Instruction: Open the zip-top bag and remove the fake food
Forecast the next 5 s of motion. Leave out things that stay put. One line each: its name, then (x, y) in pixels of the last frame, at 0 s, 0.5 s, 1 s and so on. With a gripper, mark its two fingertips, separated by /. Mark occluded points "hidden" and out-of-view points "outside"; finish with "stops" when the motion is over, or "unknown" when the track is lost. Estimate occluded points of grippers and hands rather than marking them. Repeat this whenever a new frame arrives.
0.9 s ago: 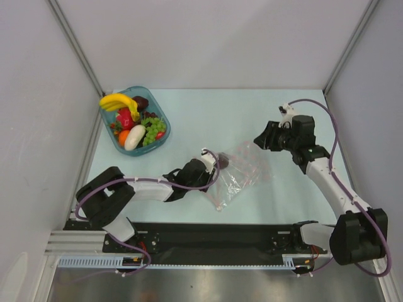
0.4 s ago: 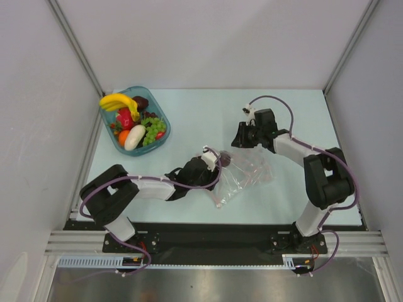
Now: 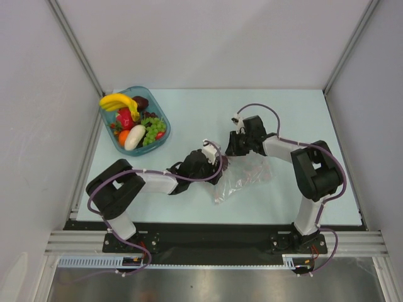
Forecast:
dark purple fake fruit: (222, 162) hidden hidden hidden hidden hidden hidden hidden hidden hidden (147, 107)
robot's left gripper: (210, 166)/(222, 174) (212, 166)/(225, 174) (214, 168)/(224, 176) (207, 168)/(217, 176) (196, 170)/(206, 177) (153, 143)/(166, 144) (141, 106)/(155, 104) (137, 96)/(149, 93) (133, 104)/(152, 100) (131, 107)/(151, 104) (133, 115)/(156, 113)
robot's right gripper: (225, 154)/(228, 154) (223, 163)/(225, 163) (224, 163)/(225, 162) (233, 160)/(235, 160) (240, 157)/(241, 157) (242, 152)/(244, 151) (242, 150)/(253, 148) (246, 148)/(258, 145) (247, 149)/(260, 147) (252, 145)/(271, 143) (262, 135)/(282, 136)

